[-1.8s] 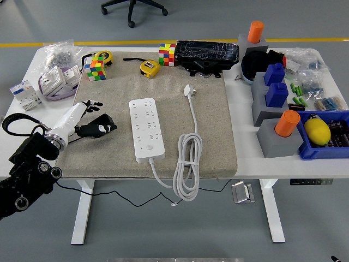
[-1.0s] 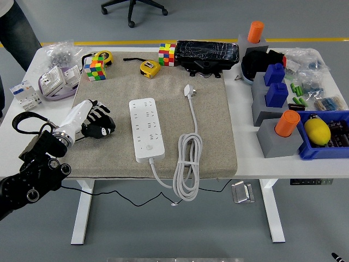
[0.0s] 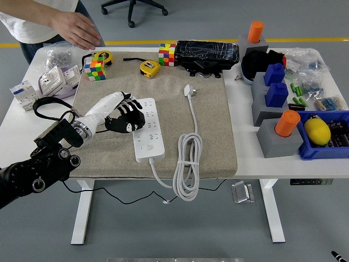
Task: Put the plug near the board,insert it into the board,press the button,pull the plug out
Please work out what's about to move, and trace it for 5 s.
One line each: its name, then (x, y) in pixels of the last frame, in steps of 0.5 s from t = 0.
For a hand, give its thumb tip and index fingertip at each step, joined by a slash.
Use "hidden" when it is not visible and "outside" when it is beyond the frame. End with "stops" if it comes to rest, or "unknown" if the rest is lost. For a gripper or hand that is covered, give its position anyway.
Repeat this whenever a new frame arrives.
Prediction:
black power adapter plug: (131, 121) (127, 124) (128, 126) (126, 127) stops
left robot hand: (137, 127)/(142, 108) (134, 130)/(137, 112) (133, 130)/(137, 113) (131, 132)/(135, 114) (130, 132)/(135, 115) (130, 132)/(134, 114) (128, 133)/(134, 115) (129, 134)/(135, 116) (127, 133)/(133, 112) (135, 120)/(130, 93) (133, 131)/(125, 109)
right robot hand: (332, 252)/(348, 261) (332, 251)/(348, 261) (332, 251)/(348, 261) (331, 250)/(348, 261) (331, 250)/(347, 260) (331, 249)/(347, 260) (331, 249)/(347, 260) (331, 249)/(347, 260) (332, 248)/(347, 260) (331, 249)/(347, 260) (332, 248)/(339, 260)
human hand: (94, 27)/(100, 38) (140, 80)/(141, 95) (151, 87)/(151, 105) stops

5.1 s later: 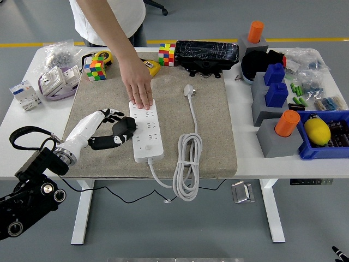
left robot hand: (132, 134)/(124, 115) (140, 134)/(131, 114) (151, 134)/(144, 114) (161, 134)/(156, 115) (167, 134)/(162, 115) (155, 159)/(156, 140) (145, 164)/(153, 142) (141, 166)/(149, 149) (144, 166)/(151, 148) (150, 159)/(156, 142) (156, 156)/(156, 142)

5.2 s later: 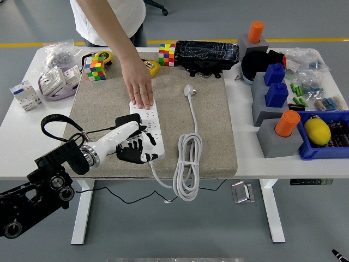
left robot hand: (158, 156)/(155, 145) (155, 158)/(152, 148) (150, 163)/(155, 138) (146, 168)/(152, 149) (147, 165)/(153, 147) (145, 165)/(151, 149) (144, 165)/(151, 149) (144, 158)/(149, 142) (143, 124)/(143, 109) (144, 127)/(140, 106) (142, 132)/(136, 108)

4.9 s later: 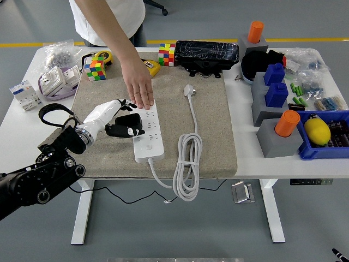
black power adapter plug: (129, 123) (129, 123) (124, 116) (103, 114) (100, 122) stops
left robot hand: (144, 132)/(137, 107) (136, 131)/(134, 113) (131, 123)/(130, 104) (111, 120)/(107, 103) (110, 124)/(101, 97) (89, 90)/(72, 68) (64, 76)/(47, 60) (53, 82)/(37, 70) (52, 89)/(36, 77) (53, 99)/(39, 88) (52, 100)/(38, 90)
right robot hand: (333, 249)/(337, 261) (333, 249)/(337, 261) (333, 250)/(337, 261) (333, 250)/(337, 261) (333, 249)/(337, 261) (333, 248)/(336, 260) (329, 250)/(334, 260) (326, 255)/(333, 261) outside outside outside

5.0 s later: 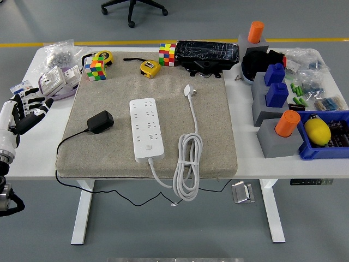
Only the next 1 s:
left robot hand: (52, 100)/(38, 90) (52, 85)/(37, 74) (53, 75)/(39, 64)

